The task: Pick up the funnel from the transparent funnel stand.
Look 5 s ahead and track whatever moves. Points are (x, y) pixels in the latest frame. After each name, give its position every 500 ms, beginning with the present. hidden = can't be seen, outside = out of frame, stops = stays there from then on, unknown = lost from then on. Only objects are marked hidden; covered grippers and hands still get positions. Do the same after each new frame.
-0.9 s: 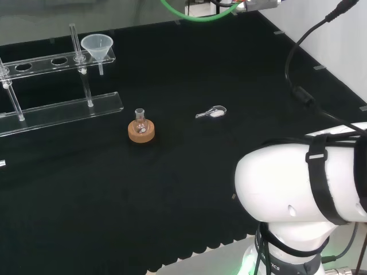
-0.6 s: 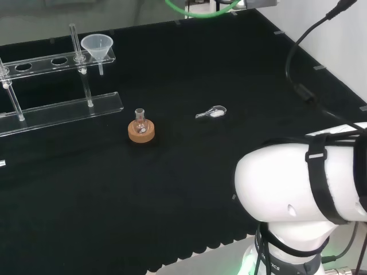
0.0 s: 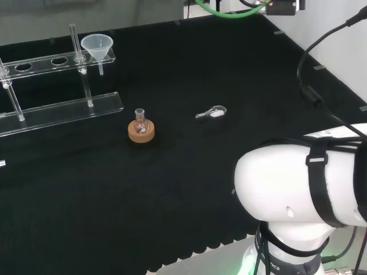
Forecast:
translucent plastic funnel: (98, 50) (98, 50) (98, 50) (98, 50) (98, 50) (98, 51) (98, 52) (99, 54) (99, 54) (97, 57) (97, 59)
robot's hand: outside outside outside outside (65, 12) (67, 33) (86, 44) (79, 46) (72, 38) (97, 63) (94, 52)

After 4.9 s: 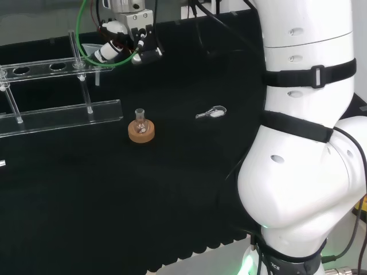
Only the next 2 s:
translucent plastic funnel: (97, 59) (97, 59) (95, 58) (92, 32) (88, 6)
robot's hand: (95, 51) (90, 53) (86, 58) (81, 39) (76, 9)

